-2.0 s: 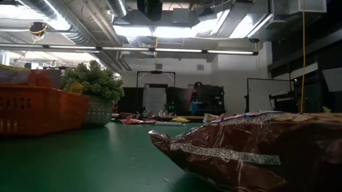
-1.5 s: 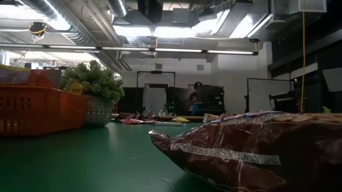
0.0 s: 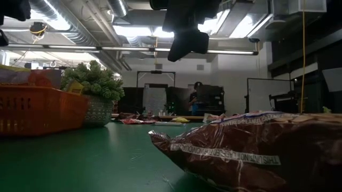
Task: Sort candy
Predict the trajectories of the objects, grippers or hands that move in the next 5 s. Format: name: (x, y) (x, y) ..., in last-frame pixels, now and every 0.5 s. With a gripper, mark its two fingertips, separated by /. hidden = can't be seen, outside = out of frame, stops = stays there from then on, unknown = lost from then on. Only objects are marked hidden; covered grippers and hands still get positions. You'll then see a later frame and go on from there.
green candy bar with blue ends: hidden hidden hidden hidden hidden hidden hidden hidden hidden (127, 35) (104, 18)
robot's left gripper: outside outside outside outside outside outside outside (36, 27)/(27, 15) (46, 18)/(32, 5) (54, 19)/(33, 8) outside
robot's right gripper: (166, 34)/(171, 61) (172, 44)/(170, 65) (199, 103)/(186, 97) (206, 131)/(188, 122) (214, 134)/(195, 128) (217, 137)/(197, 131) (216, 138)/(203, 136) (214, 139)/(205, 138) (173, 96)/(164, 103) (128, 30)/(123, 43) outside/(89, 16)

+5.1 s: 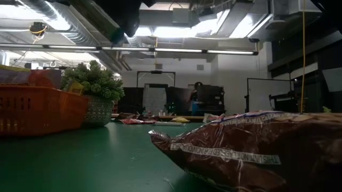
green candy bar with blue ends: (99, 15) (86, 8) (79, 6) (80, 8) (77, 7) (60, 6) hidden hidden hidden hidden hidden
robot's left gripper: outside outside outside outside outside outside outside outside outside outside (1, 51)/outside
robot's right gripper: outside/(86, 13) outside outside outside/(76, 3) outside/(88, 22) outside/(155, 31) (198, 8)/(182, 40) outside/(200, 24) outside/(280, 16) outside/(325, 34) outside/(321, 100)

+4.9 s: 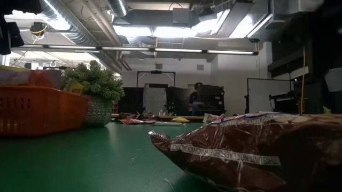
green candy bar with blue ends: hidden hidden hidden hidden hidden hidden (299, 100) (216, 39) (196, 12) (193, 7) (191, 6)
robot's left gripper: (0, 51)/outside (6, 50)/outside (10, 47)/(1, 33) (11, 44)/(2, 30) (35, 28)/(26, 12) (46, 13)/outside outside outside outside outside outside
robot's right gripper: outside/(318, 84) outside/(339, 141) outside/(324, 136) outside/(329, 161) outside/(327, 161) outside/(334, 161) (310, 120)/(288, 119) (186, 33)/(184, 48) outside outside outside

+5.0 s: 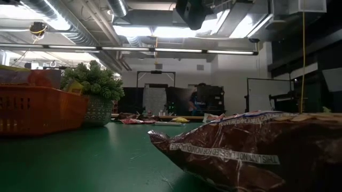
robot's left gripper: outside outside outside outside outside outside outside outside outside (3, 55)/outside (6, 55)/outside
robot's right gripper: outside outside outside outside outside outside/(199, 17) outside/(206, 27) (231, 9)/(217, 40) (281, 72)/(265, 80) (307, 82)/(304, 85) (312, 120)/(337, 131)

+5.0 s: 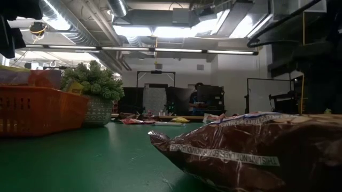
green candy bar with blue ends: hidden hidden hidden hidden hidden hidden hidden (293, 60) (264, 10) (263, 9) (261, 8)
robot's left gripper: (6, 55)/outside (6, 55)/outside (7, 54)/outside (11, 54)/(4, 44) (12, 51)/(5, 40) (29, 44)/(24, 33) (63, 27)/(56, 16) (98, 2)/outside outside outside outside
robot's right gripper: (312, 120)/(337, 131) (311, 117)/(340, 129) (324, 115)/(336, 123) outside/(317, 118) outside/(322, 136) outside outside/(331, 134) (279, 35)/(259, 48) outside/(239, 1) outside outside

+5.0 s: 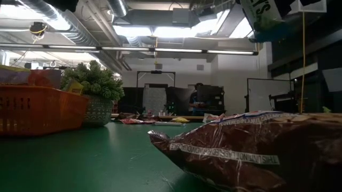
green candy bar with blue ends: (261, 8) (260, 5) (259, 3) (259, 2) (260, 2) (260, 2) (260, 2) (260, 1) (259, 0) hidden (31, 15)

